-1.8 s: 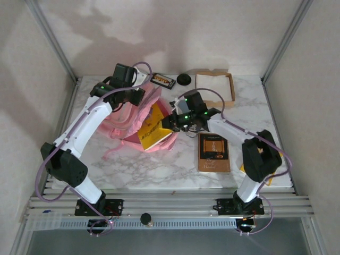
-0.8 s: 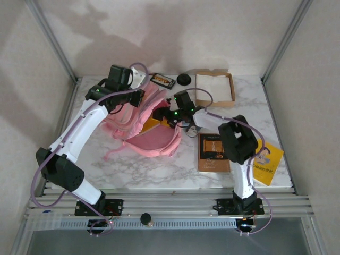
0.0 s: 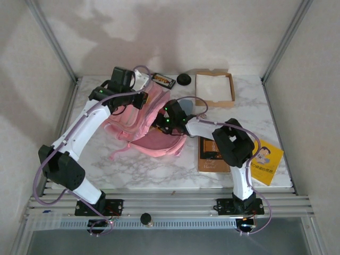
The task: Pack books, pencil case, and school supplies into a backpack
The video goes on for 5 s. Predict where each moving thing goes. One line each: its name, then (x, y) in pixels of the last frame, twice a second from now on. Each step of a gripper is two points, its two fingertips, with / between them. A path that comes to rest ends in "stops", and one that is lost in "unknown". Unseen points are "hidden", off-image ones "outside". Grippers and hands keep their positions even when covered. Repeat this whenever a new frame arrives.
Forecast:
pink backpack: (144, 121) (154, 122) (163, 123) (167, 124) (144, 120) (134, 117) stops
yellow book with black text: (139, 114) (148, 114) (158, 115) (165, 115) hidden hidden hidden hidden hidden hidden hidden
brown and black book: (214, 152) (214, 152) (214, 152) (214, 152) (214, 152) (213, 152) (210, 153) (206, 153) (206, 151) (205, 149) (201, 143)
robot's left gripper: (149, 95)/(149, 95) (148, 95)/(148, 95) (158, 104)/(158, 104) (163, 106)/(163, 106) (144, 108)/(144, 108) (167, 120)/(178, 122) (191, 149)/(202, 148) (196, 155)/(205, 154) (196, 155)/(205, 154) (196, 155)/(205, 154) (195, 152)/(205, 151)
robot's right gripper: (148, 122)/(155, 125) (144, 111)/(152, 114) (183, 121)/(192, 125) (173, 123)/(183, 127) (201, 114)/(213, 121) (219, 136)/(233, 146) (207, 144)/(221, 154) (209, 148)/(220, 156) (209, 146)/(216, 149) (212, 145)/(215, 146) (213, 142)/(214, 143)

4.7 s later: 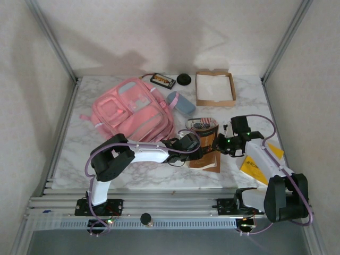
brown and black book: (205, 149) (199, 139) (193, 128) (188, 120) (188, 116) (190, 113) (191, 107) (192, 102) (193, 100) (195, 100) (196, 104)
robot's left gripper: (196, 155)/(205, 154) (186, 142)/(199, 140) (183, 130)/(192, 125) (187, 126)/(191, 122) (189, 120)/(193, 116) (189, 124)/(194, 121) (191, 123)/(192, 123) (194, 111)/(194, 110) (197, 111)/(198, 110) (196, 110)/(197, 109) (170, 114)/(182, 114)
robot's right gripper: (213, 145)/(214, 146) (212, 136)/(213, 137) (201, 120)/(201, 121) (198, 119)/(199, 119) (201, 114)/(201, 114) (204, 112)/(204, 112) (204, 108)/(208, 110) (207, 109)/(210, 118) (201, 103)/(201, 114) (207, 101)/(207, 102) (215, 107)/(216, 109)

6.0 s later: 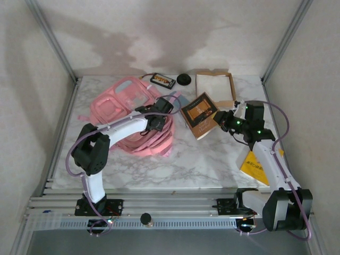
pink backpack: (133, 116) (133, 114) (137, 116) (141, 119) (142, 120) (142, 120) (140, 120) (137, 119) stops
brown and black book: (201, 116) (185, 123) (163, 121) hidden hidden hidden hidden hidden hidden hidden hidden
yellow book with cartoon figure: (262, 162) (262, 162) (262, 162) (262, 162) (262, 162) (262, 162) (262, 162) (262, 162) (262, 162) (258, 158) (251, 150)
robot's left gripper: (158, 120)/(158, 120) (151, 101)/(151, 101) (144, 91)/(144, 91) (142, 92)/(142, 92) (142, 93)/(142, 93) (141, 94)/(141, 94) (148, 118)/(158, 120) (173, 127)/(187, 128) (191, 140)/(206, 142) (193, 139)/(208, 141) (203, 137)/(218, 137)
robot's right gripper: (213, 115)/(214, 116) (202, 120)/(203, 121) (172, 119)/(173, 120) (146, 105)/(146, 106) (138, 103)/(143, 108) (157, 109)/(168, 115) (220, 106)/(233, 117) (271, 130)/(279, 149) (275, 152)/(281, 171) (265, 152)/(272, 170) (254, 145)/(266, 159)

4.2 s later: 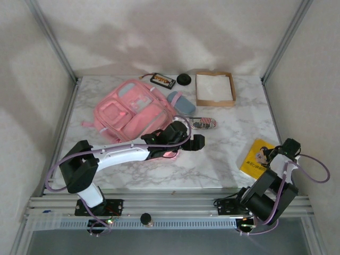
yellow book with cartoon figure: (262, 162) (256, 155) (245, 145) (235, 138) (233, 136) (219, 142) (214, 144) (212, 144) (210, 142) (210, 141) (208, 135)
flag-patterned case: (201, 123) (201, 123) (201, 123) (201, 123) (201, 123) (196, 121) stops
robot's left gripper: (192, 139)/(207, 141) (195, 140)/(210, 141) (206, 136)/(221, 137) (215, 134)/(228, 134) (223, 137)/(232, 136) (202, 154)/(210, 153) (204, 143)/(215, 143) (202, 145)/(212, 144) (202, 145)/(212, 144) (202, 145)/(212, 144) (195, 142)/(207, 140)
robot's right gripper: (271, 156)/(277, 174) (260, 150)/(270, 167) (246, 138)/(259, 150) (234, 129)/(247, 140) (236, 129)/(247, 139) (215, 136)/(228, 144) (215, 139)/(228, 148) (214, 137)/(225, 144) (212, 135)/(221, 141) (215, 138)/(219, 140) (218, 134)/(218, 135)

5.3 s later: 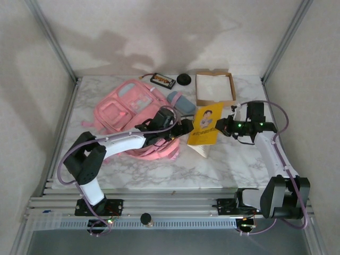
yellow book with cartoon figure: (205, 127) (195, 123) (198, 118) (200, 112) (203, 107) (203, 108) (204, 108) (205, 111) (205, 112) (195, 116) (169, 124)
robot's left gripper: (183, 132)/(196, 127) (193, 126)/(199, 121) (191, 120)/(192, 120) (193, 118)/(193, 117) (200, 113)/(200, 113) (199, 113)/(199, 113) (182, 115)/(191, 113) (156, 125)/(168, 129) (161, 122)/(163, 123) (156, 108)/(157, 108) (146, 95)/(146, 95)
robot's right gripper: (214, 125)/(214, 125) (204, 120)/(204, 120) (205, 115)/(205, 115) (204, 110)/(212, 114) (203, 111)/(207, 118) (206, 113)/(207, 114) (208, 114)/(208, 114) (209, 116)/(210, 117) (209, 116)/(210, 117) (203, 119)/(204, 119) (174, 126)/(175, 126)

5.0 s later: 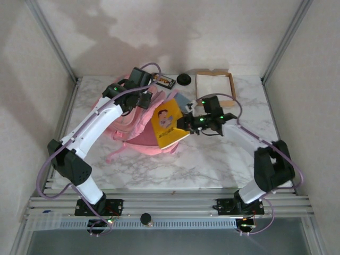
yellow book with cartoon figure: (169, 124) (150, 116) (141, 112) (141, 112) hidden hidden hidden hidden hidden hidden hidden
robot's left gripper: (146, 95)/(146, 95) (145, 97)/(145, 97) (144, 95)/(144, 95) (146, 96)/(146, 96) (151, 98)/(152, 98) (167, 106)/(175, 105) (117, 118)/(126, 112) (108, 130)/(116, 122) (108, 132)/(117, 124) (111, 135)/(119, 126) (124, 146)/(128, 137)
robot's right gripper: (174, 126)/(175, 127) (148, 117)/(149, 118) (151, 116)/(159, 120) (152, 125)/(152, 125) (159, 117)/(162, 119) (179, 124)/(186, 126) (139, 151)/(150, 151) (129, 152)/(136, 153) (132, 149)/(136, 150) (134, 149)/(134, 149) (133, 148)/(133, 148)

